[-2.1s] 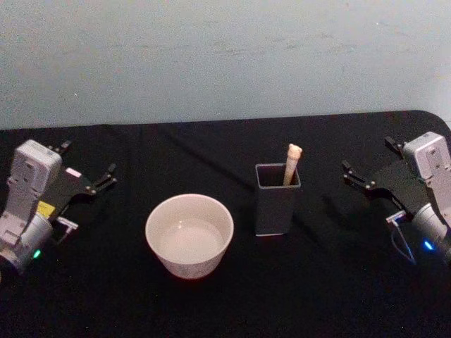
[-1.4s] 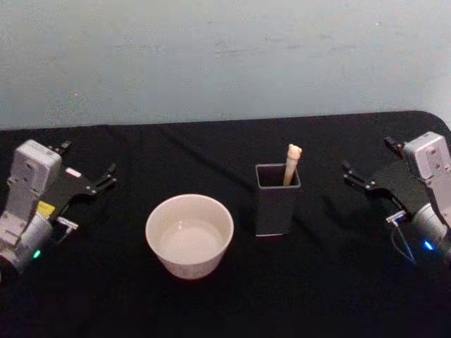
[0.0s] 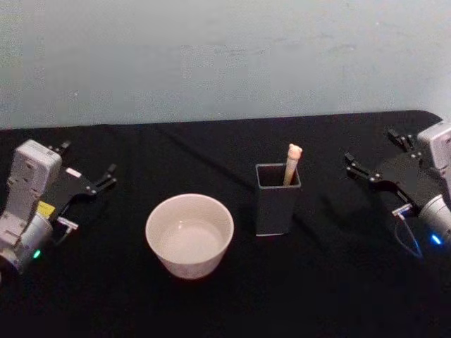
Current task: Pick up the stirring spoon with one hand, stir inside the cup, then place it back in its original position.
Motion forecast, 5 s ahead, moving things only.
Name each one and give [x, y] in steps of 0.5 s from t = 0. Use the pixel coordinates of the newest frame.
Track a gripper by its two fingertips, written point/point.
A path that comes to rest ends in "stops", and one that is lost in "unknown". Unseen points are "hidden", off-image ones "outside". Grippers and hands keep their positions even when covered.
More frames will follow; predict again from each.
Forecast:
metal spoon with cream handle: [286, 184] [286, 184] [286, 184] [286, 184] [286, 184] [286, 184] [287, 184] [290, 182] [291, 182] [291, 180] [291, 167]
robot's right gripper: [351, 156]/[392, 134] [332, 181]/[369, 156] [301, 186]/[335, 159] [287, 169]/[319, 145] [279, 164]/[311, 142] [279, 163]/[310, 142] [282, 160]/[306, 143] [290, 155]/[300, 148] [292, 154]/[299, 149] [290, 153]/[297, 148] [292, 136]/[299, 132]

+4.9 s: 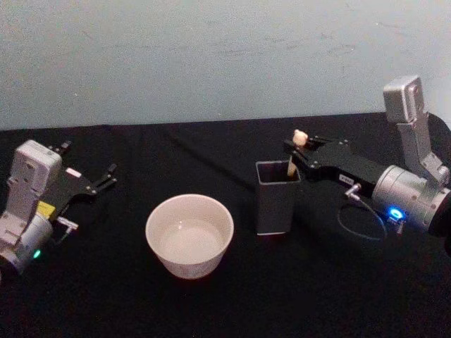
metal spoon with cream handle: [290, 172] [296, 146] [295, 116] [280, 105] [250, 120] [231, 154] [218, 179] [206, 196] [196, 212] [184, 214] [193, 197]
robot's right gripper: [290, 142]/[297, 138] [299, 115]/[306, 110] [302, 81]/[309, 76] [284, 63]/[292, 59] [250, 77]/[257, 72] [223, 116]/[229, 109] [209, 145]/[215, 138] [194, 166]/[200, 158] [182, 184]/[188, 176] [168, 189]/[173, 181] [177, 168]/[184, 161]

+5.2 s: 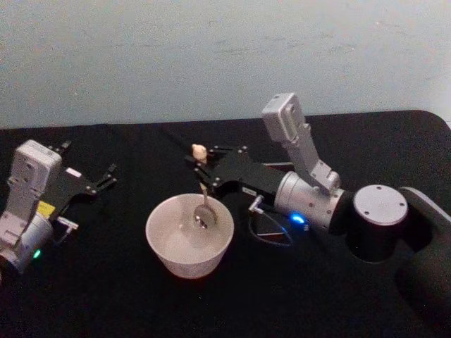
metal spoon with cream handle: [203, 187] [206, 207] [191, 224] [187, 222] [198, 211] [201, 219] [184, 226] [178, 214] [195, 204] [201, 214] [190, 226]
robot's right gripper: [191, 158]/[198, 151] [201, 182]/[207, 174] [179, 201]/[185, 192] [167, 187]/[173, 179] [184, 178]/[190, 170] [192, 193]/[198, 184] [167, 211]/[172, 201] [163, 189]/[169, 181] [187, 174]/[193, 167] [195, 192]/[201, 184] [175, 203]/[181, 194]

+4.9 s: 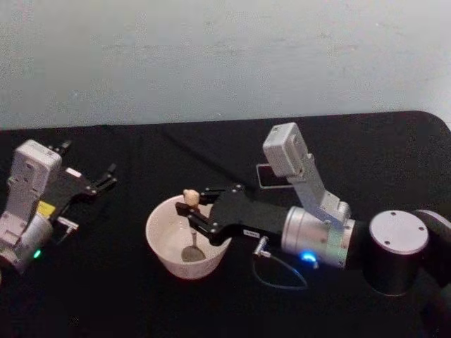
metal spoon with cream handle: [192, 229] [180, 215] [194, 202] [204, 197] [210, 177] [221, 149] [251, 129] [280, 127] [292, 140] [287, 162] [281, 181]
robot's right gripper: [181, 204]/[187, 196] [169, 190]/[175, 181] [187, 179]/[194, 171] [196, 169]/[202, 162] [205, 145]/[212, 139] [220, 113]/[227, 108] [255, 92]/[262, 88] [291, 88]/[298, 84] [296, 105]/[303, 100] [284, 135]/[291, 130] [280, 156]/[287, 151]

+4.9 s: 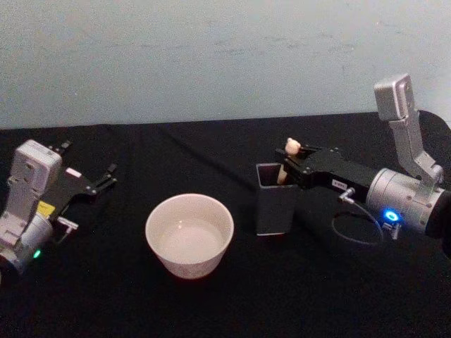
robot's right gripper: [281, 152]/[288, 148] [279, 162]/[286, 157] [280, 162]/[286, 157] [274, 163]/[290, 153] [270, 162]/[300, 144] [291, 103]/[329, 88] [339, 108]/[383, 95] [341, 166]/[382, 155] stops

